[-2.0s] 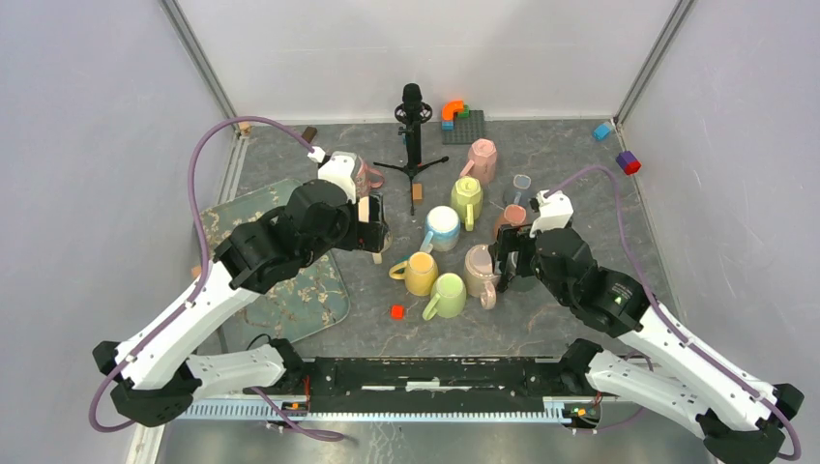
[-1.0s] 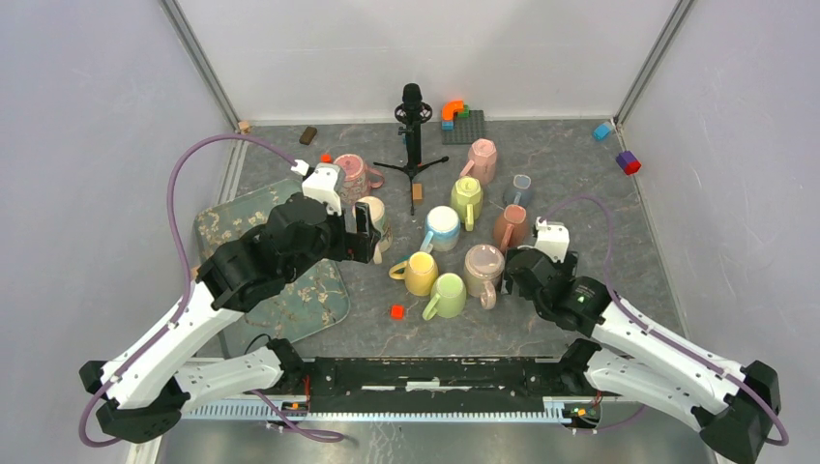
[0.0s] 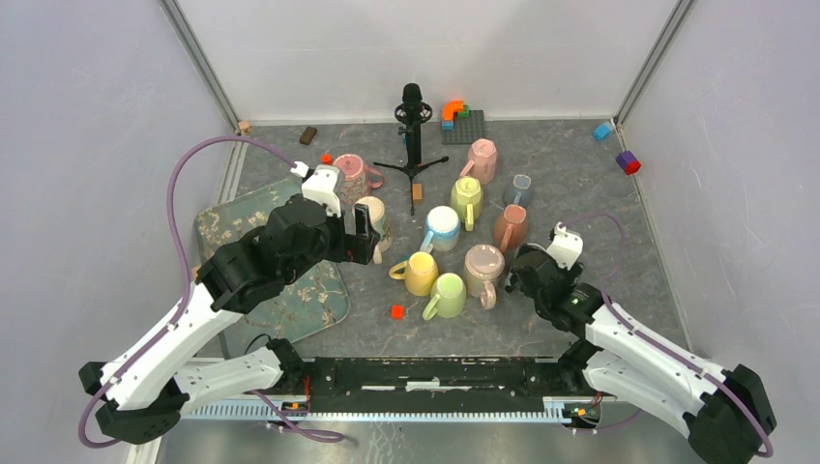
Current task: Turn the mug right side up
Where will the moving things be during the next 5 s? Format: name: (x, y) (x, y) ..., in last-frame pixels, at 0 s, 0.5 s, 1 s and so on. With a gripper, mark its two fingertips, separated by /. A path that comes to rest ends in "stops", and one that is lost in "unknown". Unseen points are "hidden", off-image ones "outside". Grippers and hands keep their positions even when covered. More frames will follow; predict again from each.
dark green mug: (528, 261) (528, 261) (528, 261) (530, 248) (532, 236) (500, 200) (456, 181) (438, 171) (432, 175) (428, 177) (424, 178)
robot's left gripper: (337, 227)/(377, 235) (340, 228)/(379, 236) (340, 230)/(379, 238) (345, 237)/(383, 244) (376, 250)/(409, 255) (403, 249)/(429, 251) (423, 239)/(439, 233) (438, 222)/(443, 216) (442, 218)/(444, 214) (443, 216)/(444, 214) (438, 219)/(438, 218)
robot's right gripper: (516, 270)/(550, 282) (527, 281)/(545, 284) (525, 282)/(539, 284) (532, 281)/(534, 281) (529, 259)/(532, 260) (497, 222)/(500, 222) (455, 208)/(457, 208) (442, 198)/(444, 198) (436, 203)/(437, 203) (434, 205)/(434, 205) (430, 207)/(430, 207)

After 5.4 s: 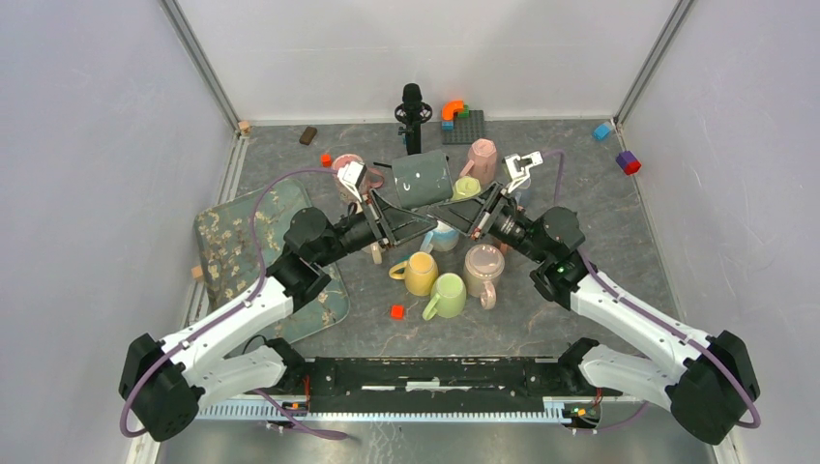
dark green mug: (422, 179) (421, 187) (416, 188) (386, 183) (324, 175) (287, 180) (282, 183) (282, 183) (282, 183) hidden (282, 183)
robot's left gripper: (435, 220)/(436, 219) (429, 226)/(430, 225) (415, 221)/(418, 220) (387, 211)/(391, 210) (329, 203)/(335, 200) (290, 204)/(295, 201) (279, 208)/(284, 205) (284, 208)/(289, 205) (284, 200)/(294, 195) (273, 201)/(302, 186) (308, 189)/(341, 176)
robot's right gripper: (427, 209)/(427, 210) (424, 216)/(425, 216) (421, 221)/(425, 221) (407, 225)/(414, 224) (407, 229)/(427, 223) (444, 233)/(471, 221) (467, 248)/(495, 236) (478, 258)/(507, 246) (483, 261)/(514, 250) (492, 263)/(525, 255) (494, 274)/(530, 266)

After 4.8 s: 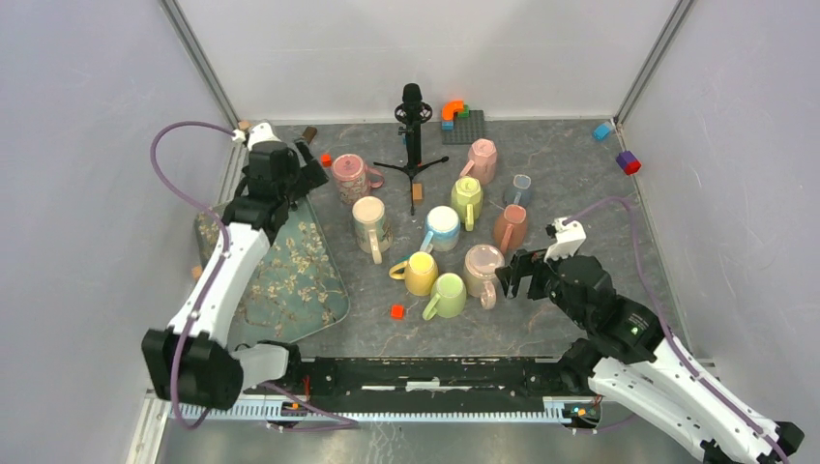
large pale pink glossy mug: (483, 270) (483, 270) (483, 270) (483, 270) (485, 268) (489, 258) (475, 229) (437, 206) (414, 195) (408, 194) (402, 194)
robot's left gripper: (288, 186)/(320, 169) (348, 231)/(382, 227) (353, 241)/(385, 238) (355, 242)/(386, 239) (358, 244)/(389, 242) (375, 248)/(400, 244) (393, 243)/(410, 239) (405, 245)/(412, 237) (412, 239)/(412, 233) (413, 230)/(411, 227) (411, 228)/(410, 226)
robot's right gripper: (496, 269)/(531, 262) (488, 292)/(522, 283) (478, 302)/(510, 292) (477, 290)/(501, 284) (487, 286)/(494, 285) (495, 274)/(503, 273) (484, 246)/(492, 244) (442, 226)/(448, 225) (419, 214)/(424, 213) (407, 218)/(410, 218) (409, 220)/(410, 220)

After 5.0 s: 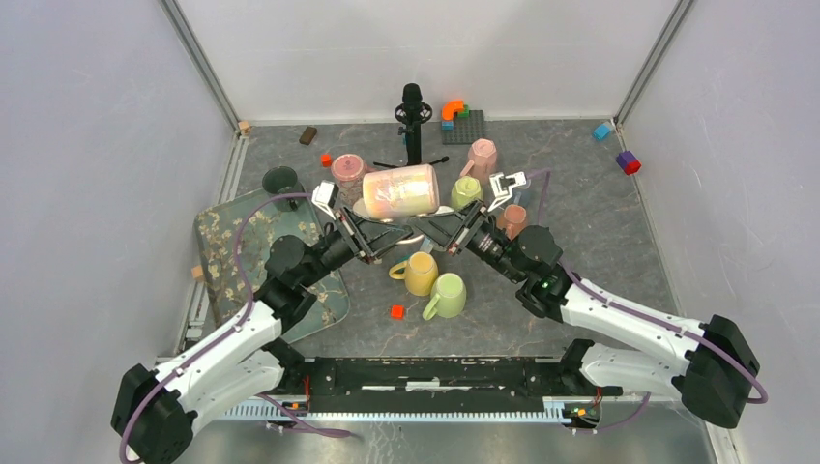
large pale pink glossy mug: (401, 194) (366, 197) (331, 201) (297, 205) hidden hidden hidden hidden (291, 215) stops
robot's left gripper: (411, 228)/(410, 226) (389, 226)/(391, 223) (326, 233)/(333, 229) (295, 231)/(303, 228) (284, 237)/(291, 232) (295, 240)/(301, 236) (296, 235)/(302, 230) (293, 233)/(314, 217) (310, 233)/(339, 216) (369, 247)/(400, 247) (390, 258)/(421, 264)
robot's right gripper: (409, 221)/(411, 221) (405, 231)/(414, 227) (416, 239)/(434, 231) (435, 248)/(460, 236) (450, 276)/(474, 265) (460, 296)/(485, 283) (477, 289)/(508, 279) (485, 283)/(518, 276) (497, 266)/(535, 266) (496, 248)/(534, 251) (498, 241)/(529, 247)

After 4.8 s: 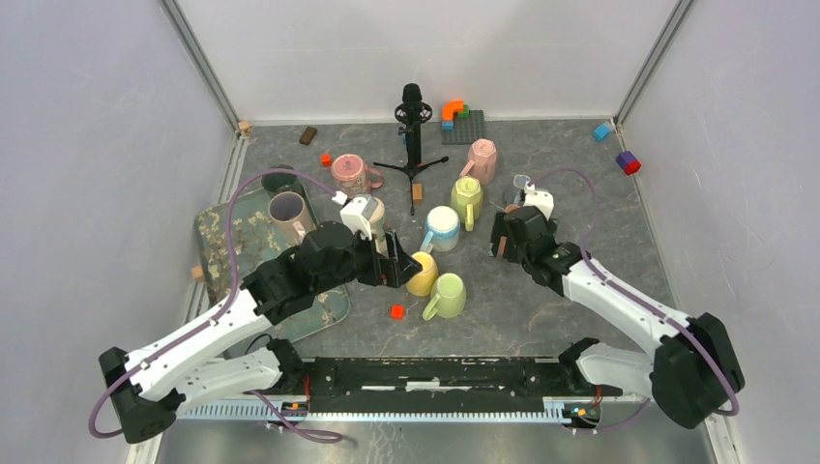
salmon mug with flower: (510, 227) (510, 227) (513, 225) (509, 218) (497, 206) (483, 196) (450, 192) (432, 193) (428, 192) (415, 202) (359, 217)
robot's left gripper: (389, 260)/(419, 265) (390, 257)/(421, 262) (391, 256)/(422, 261) (395, 260)/(425, 264) (404, 263)/(431, 263) (420, 252)/(442, 251) (440, 241)/(449, 234) (448, 229)/(450, 225) (443, 227)/(444, 224) (423, 231)/(425, 229) (367, 245)/(372, 243)
robot's right gripper: (495, 242)/(529, 247) (499, 238)/(525, 243) (509, 235)/(520, 238) (514, 235)/(516, 235) (506, 225)/(510, 225) (486, 210)/(489, 210) (456, 210)/(457, 210) (438, 213)/(440, 213) (435, 211)/(436, 212) (431, 222)/(440, 222) (434, 229)/(454, 224)

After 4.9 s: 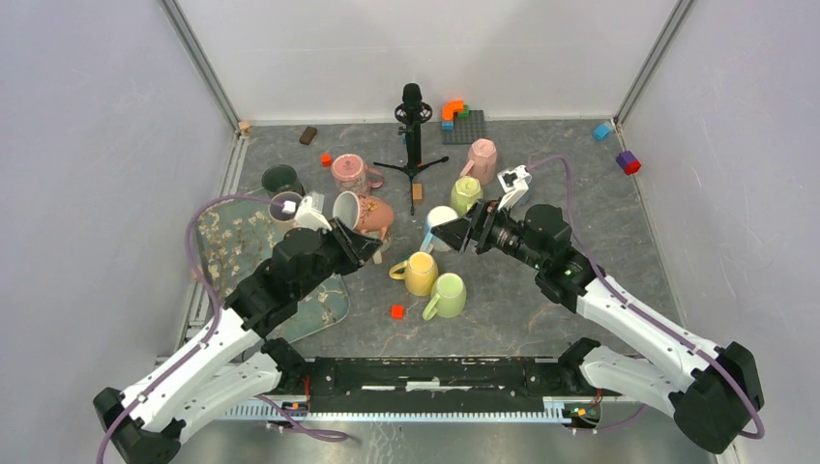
salmon mug with flower: (364, 214) (322, 238) (317, 260) (319, 261) (322, 263) (322, 264) (322, 265) (322, 265) (322, 265) (323, 268) (325, 273)
robot's left gripper: (375, 242)/(379, 240) (321, 260)/(326, 258) (309, 272)/(314, 269) (316, 268)/(321, 265) (333, 271)/(337, 269) (336, 274)/(340, 271) (339, 274)/(344, 271) (339, 275)/(343, 272) (340, 277)/(344, 274) (341, 280)/(346, 276) (335, 299)/(342, 295)
robot's right gripper: (433, 229)/(452, 224) (445, 236)/(469, 227) (454, 238)/(479, 228) (457, 246)/(482, 236) (459, 255)/(484, 245) (460, 258)/(485, 248) (464, 261)/(489, 251) (466, 266)/(491, 255) stops

